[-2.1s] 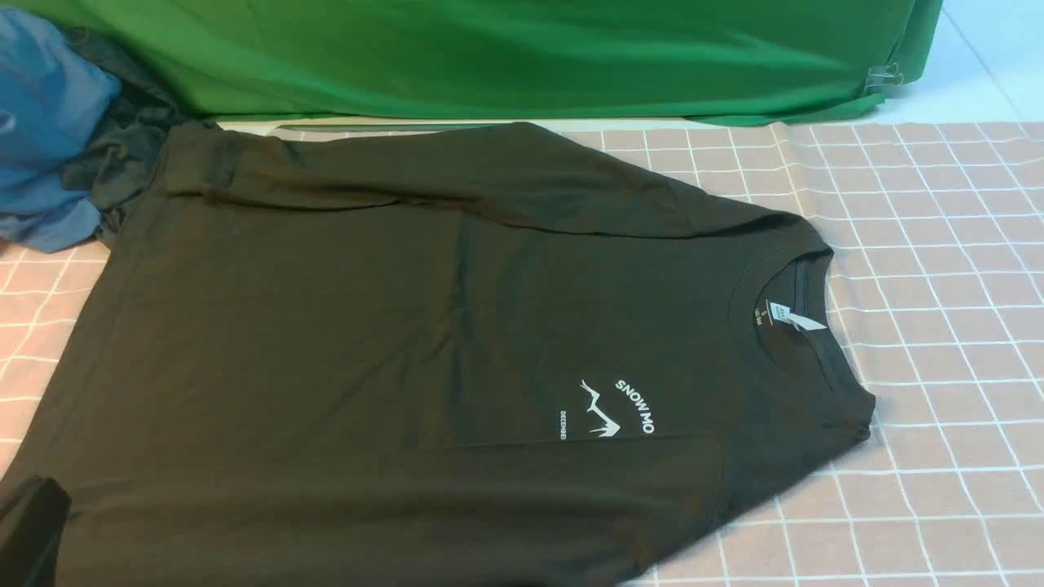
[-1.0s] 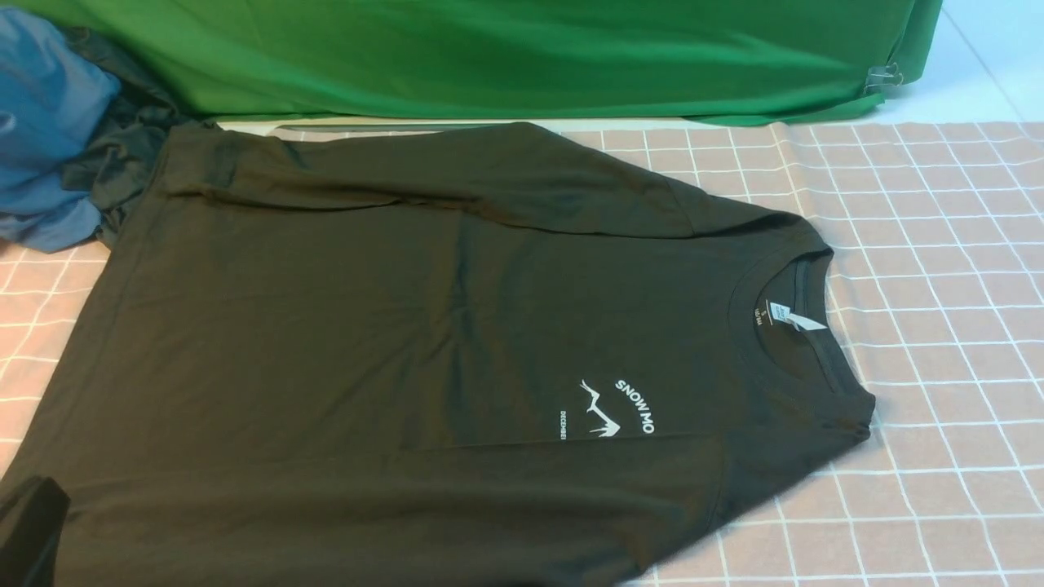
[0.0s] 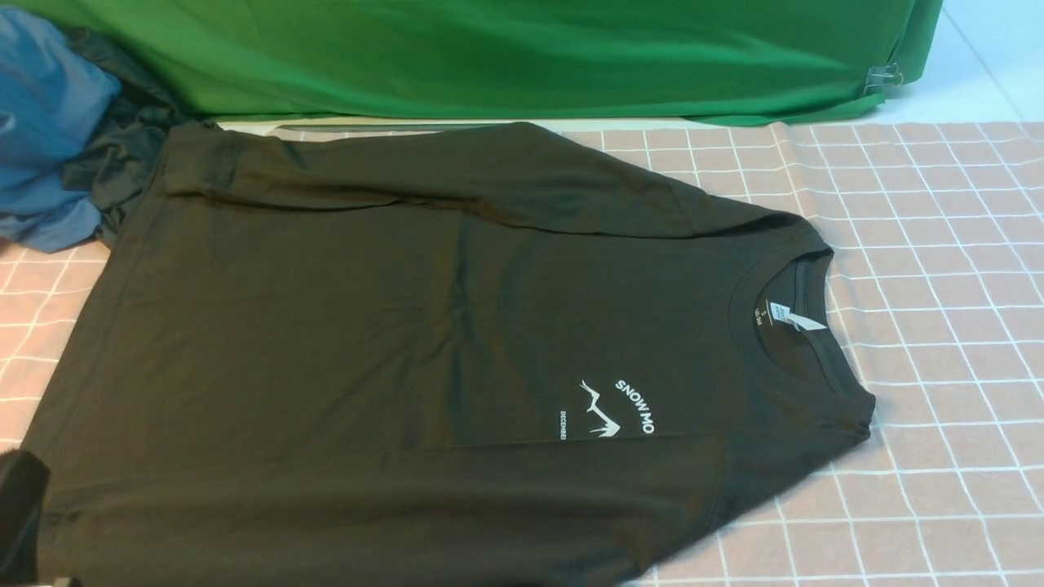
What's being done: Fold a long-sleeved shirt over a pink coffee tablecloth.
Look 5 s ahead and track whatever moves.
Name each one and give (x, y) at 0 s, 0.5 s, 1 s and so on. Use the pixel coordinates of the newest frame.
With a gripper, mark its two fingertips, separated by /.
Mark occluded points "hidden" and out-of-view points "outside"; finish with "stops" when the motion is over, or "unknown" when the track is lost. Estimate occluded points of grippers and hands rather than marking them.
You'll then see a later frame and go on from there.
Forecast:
robot's left gripper: (11, 468)/(14, 468) outside outside (93, 377)/(96, 376) (109, 412)/(118, 411) (41, 450)/(136, 458) (81, 459)/(164, 470) (108, 452)/(116, 453) (100, 264)/(103, 263) outside outside
robot's right gripper: outside outside outside outside (1014, 478)/(1020, 476) (834, 482)/(838, 477) (826, 469)/(830, 464) (818, 425)/(822, 420) (646, 318)/(649, 313) (321, 338)/(326, 325) (223, 374)/(237, 341)

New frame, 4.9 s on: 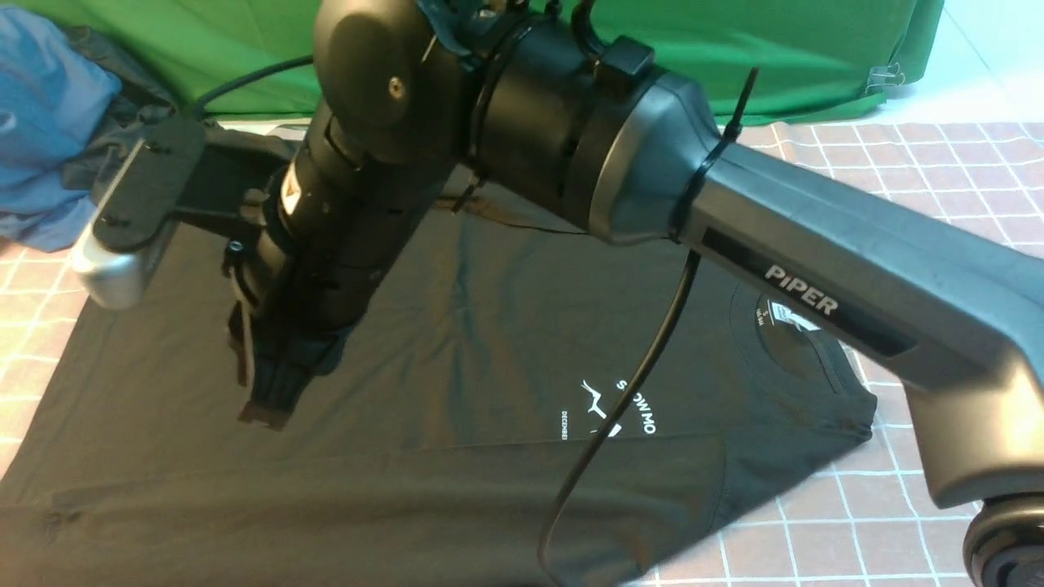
robot's right gripper: (248, 373)/(259, 346) (197, 464)/(214, 421) (173, 516)/(197, 449) (202, 513)/(208, 496) (234, 414)/(237, 408) (269, 481)/(297, 428) (126, 364)/(177, 302) (167, 471)/(209, 410) (183, 457)/(186, 451) (204, 292)/(208, 287) (234, 271)/(238, 266)

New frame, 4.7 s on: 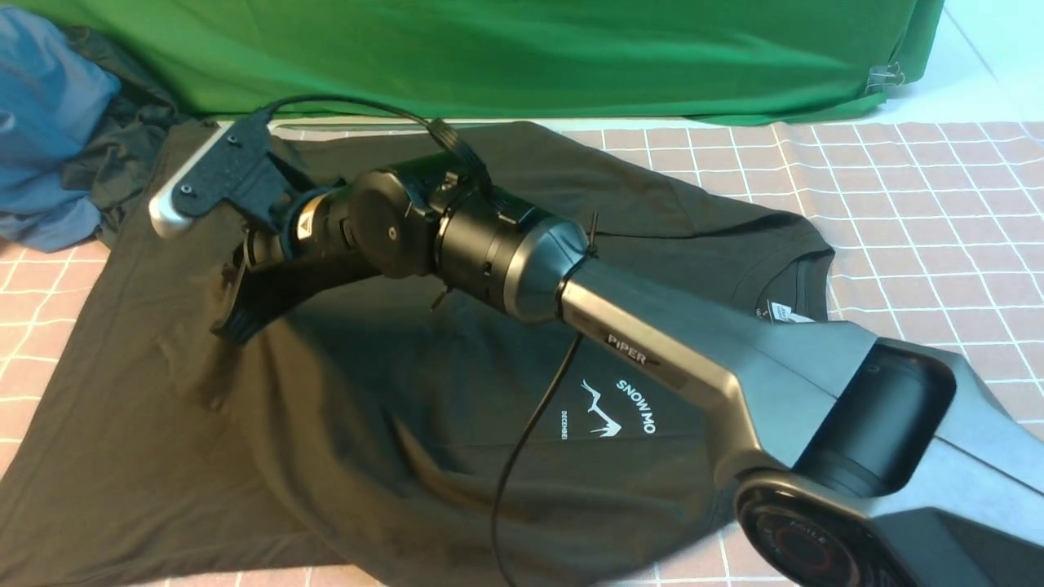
robot's left gripper: outside outside outside (43, 263)/(46, 262) (135, 237)/(138, 235) (171, 305)/(230, 292) (192, 328)/(224, 326) (161, 280)/(167, 281) (154, 245)/(162, 247) (104, 141)/(156, 125) (175, 176)/(212, 145)
robot's right gripper: (228, 266)/(232, 261) (243, 257)/(249, 251) (295, 325)/(335, 288) (499, 119)/(503, 116) (738, 282)/(741, 277) (827, 308)/(831, 302) (819, 293)/(823, 288) (818, 291)/(822, 285) (816, 292)/(820, 287) (811, 290)/(815, 285) (803, 267)/(807, 262)

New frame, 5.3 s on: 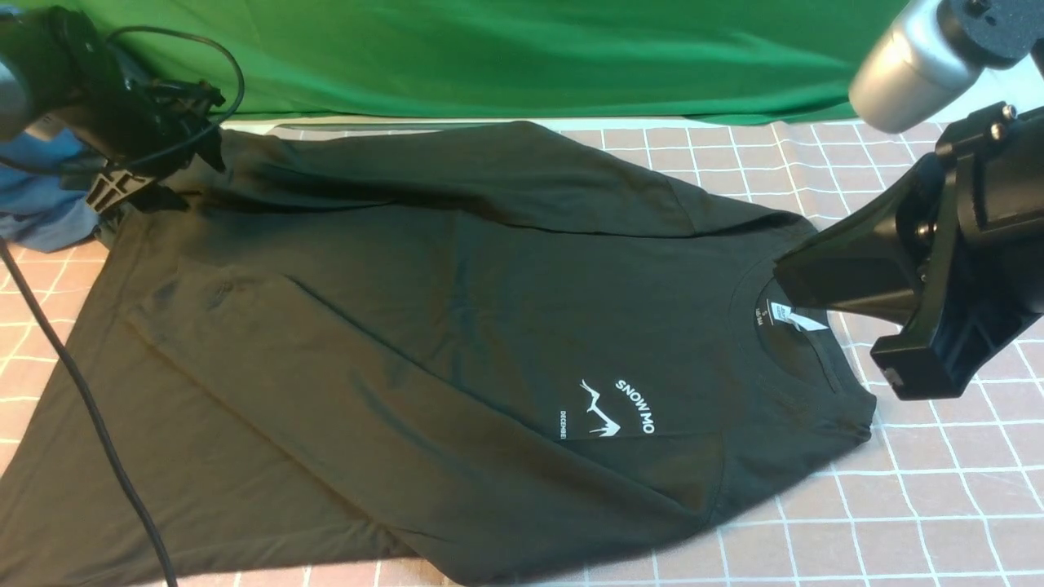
robot's left gripper: (181, 196)/(216, 163) (175, 201)/(209, 168) (182, 189)/(198, 173) (155, 119)/(159, 116) (158, 145)/(164, 142) (135, 212)/(142, 211) (131, 380)/(138, 378) (120, 417)/(177, 400) (128, 386)/(210, 371) (174, 413)/(244, 413) (142, 407)/(149, 408)
robot's right gripper: (801, 262)/(805, 257) (801, 262)/(805, 257) (792, 259)/(797, 254) (792, 257)/(796, 252) (791, 255)/(795, 250) (794, 253)/(798, 248) (795, 256)/(799, 250) (794, 253)/(798, 247) (793, 250)/(797, 244) (787, 227)/(791, 221) (784, 214)/(788, 207)

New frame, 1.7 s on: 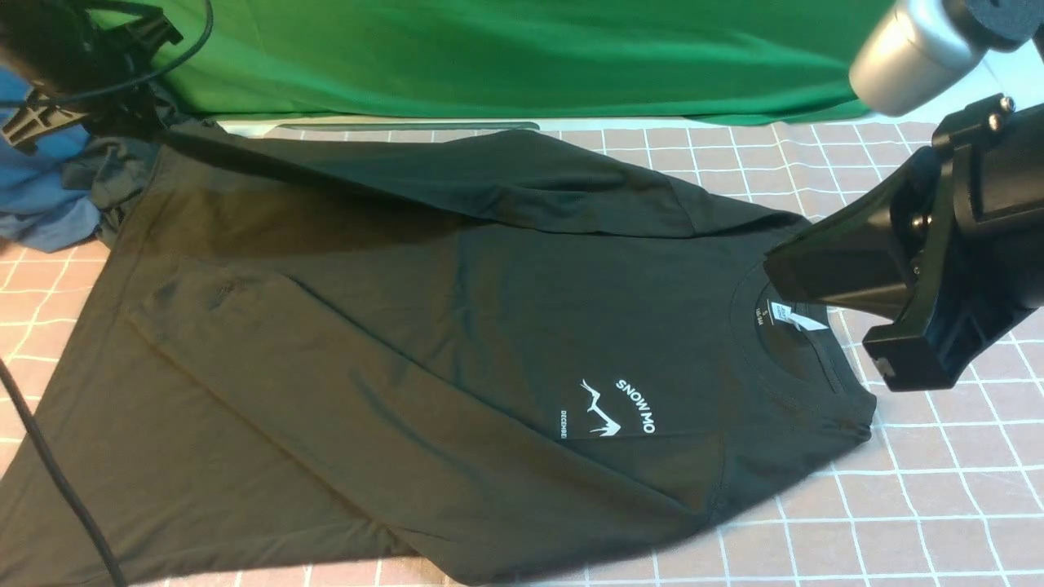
robot's left gripper: (145, 125)/(150, 122) (164, 163)/(171, 162) (119, 282)/(126, 279) (136, 424)/(148, 419) (95, 358)/(181, 332) (158, 405)/(235, 400) (190, 420)/(217, 423) (137, 372)/(144, 373) (129, 343)/(155, 347) (77, 324)/(121, 322) (129, 252)/(131, 251)
robot's right gripper: (791, 256)/(796, 251) (791, 255)/(795, 250) (795, 255)/(799, 249) (794, 253)/(798, 248) (794, 253)/(798, 247) (790, 240)/(795, 235) (785, 217)/(789, 211) (783, 211)/(788, 204) (821, 162)/(827, 157) (918, 128)/(922, 127) (703, 184)/(736, 166)

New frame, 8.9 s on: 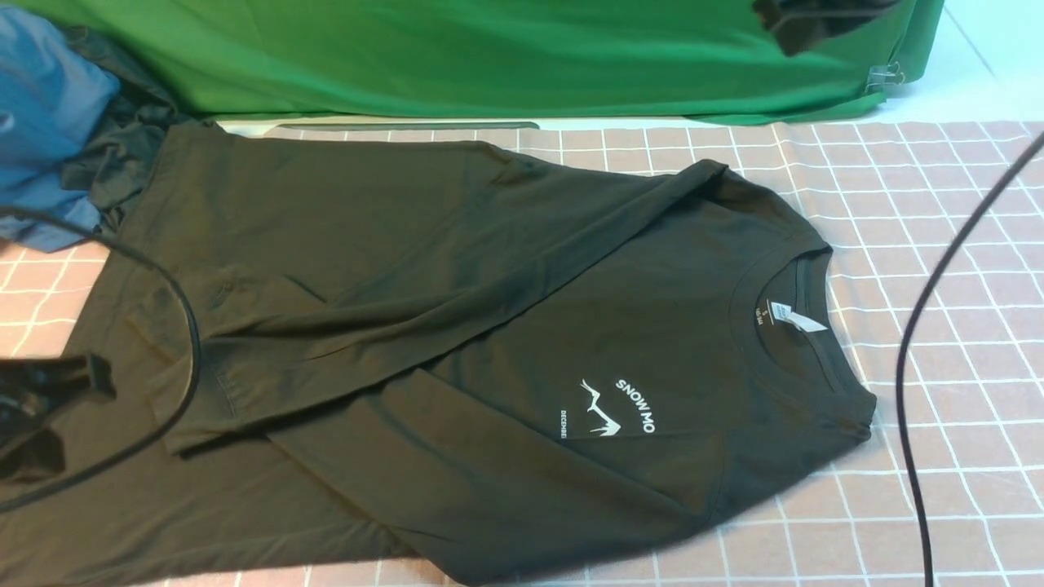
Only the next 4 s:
robot's left gripper: (31, 448)/(33, 448) (16, 472)/(19, 471) (34, 470)/(37, 469) (40, 468)/(43, 467) (40, 469)/(43, 468) outside/(2, 500) (47, 556)/(50, 555) outside outside
robot's right gripper: (786, 38)/(791, 36) (677, 123)/(680, 122) (687, 202)/(690, 201) (644, 124)/(647, 123) (651, 224)/(654, 223) (770, 74)/(773, 73) (930, 309)/(934, 307) (883, 351)/(887, 349) (878, 348)/(881, 347)

